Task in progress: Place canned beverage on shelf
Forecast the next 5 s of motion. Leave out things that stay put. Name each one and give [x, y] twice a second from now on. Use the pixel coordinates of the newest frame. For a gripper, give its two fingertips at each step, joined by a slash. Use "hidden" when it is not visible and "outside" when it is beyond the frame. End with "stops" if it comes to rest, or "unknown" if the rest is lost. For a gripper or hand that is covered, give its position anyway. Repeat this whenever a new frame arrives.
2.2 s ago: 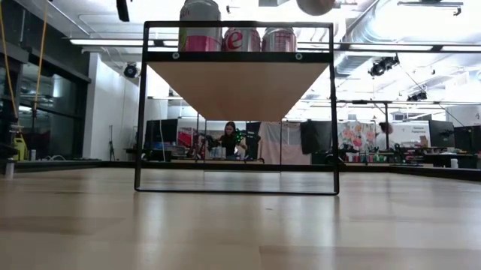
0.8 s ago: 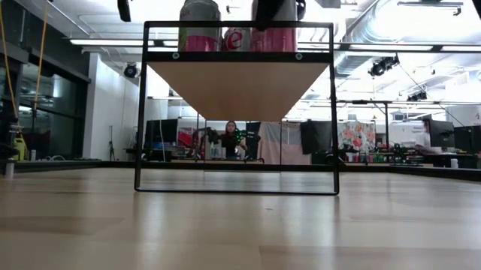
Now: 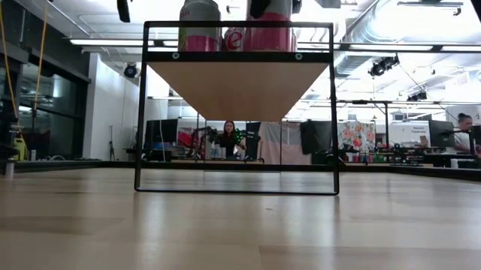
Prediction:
white and pink Spindrift can: [268, 10] [266, 11] [269, 13] [271, 19] [269, 23] stops
robot's right gripper: [255, 18]/[264, 39] [251, 21]/[263, 40] [256, 22]/[267, 41] [257, 27]/[268, 44] [254, 35]/[266, 51] [254, 23]/[266, 47] [280, 2]/[285, 27] outside outside/[252, 4] outside/[249, 15] [285, 9]/[253, 23]

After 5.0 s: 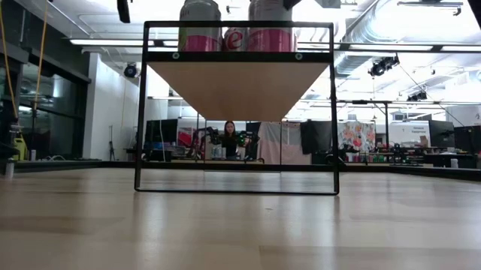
robot's right gripper: [285, 9]/[253, 23] [269, 13]/[264, 30] [263, 14]/[277, 30] [263, 13]/[275, 30] [261, 12]/[274, 29] [253, 6]/[271, 30] [264, 6]/[265, 28] outside/[259, 24] outside/[255, 18] outside/[247, 12] [286, 7]/[245, 14]

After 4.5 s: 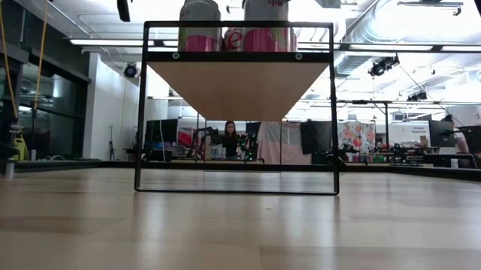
robot's right gripper: outside/[247, 12] [286, 7]/[245, 14] [278, 10]/[253, 17] [268, 7]/[271, 21] [266, 11]/[272, 25] [265, 7]/[269, 23] [265, 7]/[269, 24] [270, 8]/[265, 23] [278, 15]/[260, 23] outside/[258, 2] outside

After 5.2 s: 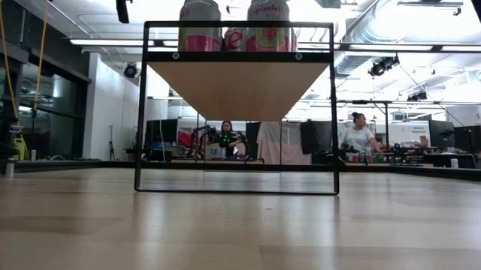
robot's right gripper: outside outside [290, 6]/[249, 10] [294, 21]/[251, 24] [283, 25]/[258, 27] [276, 9]/[268, 24] [274, 8]/[270, 25] [271, 10]/[275, 28] [272, 13]/[281, 30] stops

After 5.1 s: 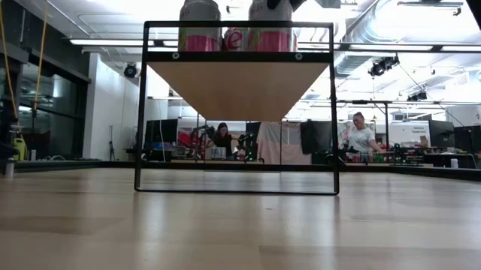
white and pink Spindrift can: [270, 27] [270, 27] [270, 27] [270, 27] [270, 27] [264, 28] stops
white and pink Spindrift can: [200, 29] [200, 29] [200, 29] [200, 29] [200, 29] [200, 29] [204, 29] [210, 29] [215, 29] [217, 29] [219, 29]
robot's left gripper: outside outside outside outside [134, 14]/[134, 14] [147, 42]/[147, 42] [166, 42]/[166, 42] [180, 48]/[180, 48] [194, 53]/[194, 53] [165, 26]/[165, 26] outside
robot's right gripper: [271, 11]/[279, 30] [282, 2]/[279, 23] outside outside outside [285, 35]/[285, 35] [263, 32]/[263, 32] [287, 43]/[287, 43] [292, 50]/[292, 50] [318, 40]/[318, 40] [319, 9]/[319, 9]

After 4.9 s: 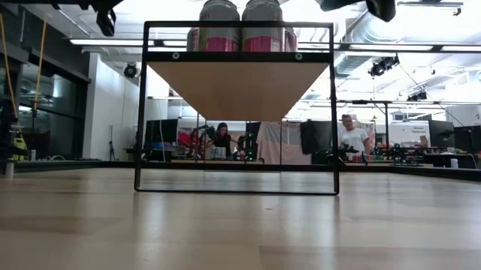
robot's left gripper: outside [134, 13]/[134, 13] [128, 23]/[128, 23] [130, 36]/[130, 36] [130, 38]/[130, 38] [130, 39]/[130, 39] [128, 35]/[128, 35] [125, 62]/[125, 62] [125, 66]/[125, 66] stops
robot's right gripper: [323, 12]/[323, 12] outside [353, 4]/[353, 4] [378, 8]/[378, 8] [383, 37]/[383, 37] [378, 80]/[378, 80] [378, 78]/[378, 78] [374, 68]/[374, 68] stops

